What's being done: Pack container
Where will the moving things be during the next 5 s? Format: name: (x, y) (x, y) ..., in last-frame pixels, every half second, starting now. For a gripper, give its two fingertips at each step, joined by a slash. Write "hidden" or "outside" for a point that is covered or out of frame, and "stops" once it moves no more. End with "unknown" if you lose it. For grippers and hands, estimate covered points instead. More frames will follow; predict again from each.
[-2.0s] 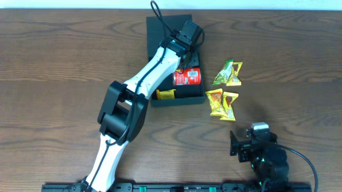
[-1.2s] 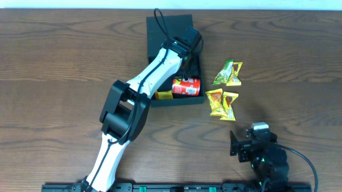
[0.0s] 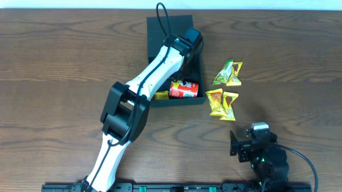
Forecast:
red chips can: (184, 89) (184, 91) (184, 92) (184, 91) (184, 89) (185, 89) (190, 91) (193, 91) (191, 92) (189, 92) (187, 92)
robot's left gripper: (175, 76)/(175, 76) (175, 80)/(175, 80) (177, 83)/(177, 83) (179, 76)/(179, 76) (166, 68)/(166, 68) (167, 81)/(168, 82) (177, 87)/(177, 87) (163, 88)/(164, 88) (156, 89)/(157, 89) stops

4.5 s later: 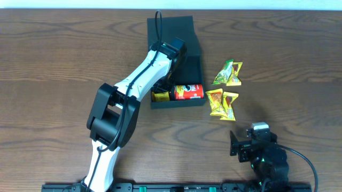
robot's left gripper: (154, 88)/(155, 88) (155, 87)/(155, 88) (153, 89)/(153, 89) (161, 80)/(162, 80) (129, 55)/(130, 55) (124, 59)/(135, 62) (121, 55)/(150, 65) (113, 53)/(143, 61) (114, 55)/(142, 61) (116, 59)/(143, 64) (116, 59)/(143, 64)
robot's right gripper: (232, 132)/(259, 128) (232, 132)/(259, 128) (232, 132)/(259, 128) (232, 132)/(259, 128) (232, 132)/(259, 128) (232, 126)/(259, 122) (222, 119)/(231, 115) (234, 61)/(251, 65) (217, 58)/(233, 66) (216, 75)/(229, 82) (216, 79)/(223, 83)

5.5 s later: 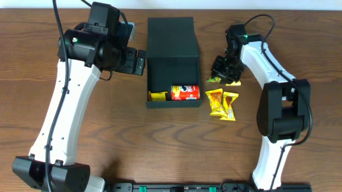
green snack packet: (220, 72) (219, 64) (215, 58) (199, 61) (189, 66) (188, 74) (188, 74) stops
yellow and brown snack packet: (235, 74) (239, 76) (243, 78) stops
robot's left gripper: (116, 59)/(143, 64) (116, 59)/(143, 64) (114, 57)/(141, 63) (98, 56)/(126, 60) (85, 56)/(114, 58) (83, 57)/(111, 58) stops
robot's right gripper: (212, 78)/(219, 82) (213, 82)/(213, 82) (207, 54)/(207, 54) (181, 78)/(181, 78) (193, 76)/(193, 76) (191, 82)/(191, 82) (189, 89)/(194, 79) (189, 83)/(192, 79) (172, 81)/(172, 81) (185, 78)/(185, 78) (187, 81)/(187, 81)

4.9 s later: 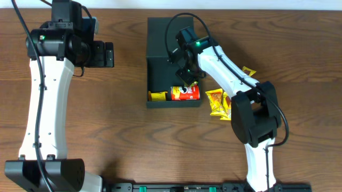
robot's right gripper: (187, 81)/(187, 81) (189, 77)/(189, 77) (191, 85)/(191, 85) (191, 89)/(191, 89) (190, 89)/(190, 89) (186, 69)/(186, 68) (200, 73)/(207, 70) (194, 74)/(203, 71) (237, 73)/(247, 75) (234, 83)/(242, 85) (237, 80)/(238, 81)

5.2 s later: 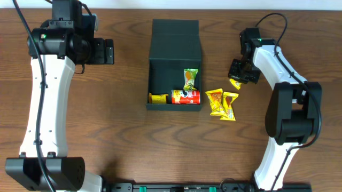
yellow and brown snack packet: (242, 77) (235, 54) (184, 67) (182, 75) (181, 82) stops
robot's left gripper: (82, 53)/(111, 54) (81, 53)/(110, 53) (74, 54)/(103, 53) stops
robot's right gripper: (238, 81)/(238, 81) (229, 57)/(229, 57) (187, 73)/(187, 73) (183, 84)/(183, 84) (181, 88)/(181, 88) (180, 89)/(184, 88) (176, 79)/(184, 76) (207, 64)/(216, 62) (216, 81)/(225, 78) (217, 108)/(225, 106) (214, 106)/(221, 104)

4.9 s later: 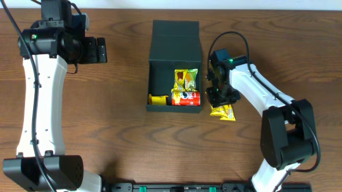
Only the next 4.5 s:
yellow and orange snack packet: (216, 102) (216, 100) (211, 89) (188, 66) (171, 75) (170, 78) (168, 80) stops
robot's right gripper: (214, 106)/(221, 104) (218, 109)/(218, 109) (215, 85)/(215, 85) (175, 71)/(175, 71) (172, 80)/(172, 80) (171, 85)/(171, 85) (167, 85)/(177, 85) (201, 70)/(210, 69) (232, 92)/(241, 90) (228, 106)/(236, 106)

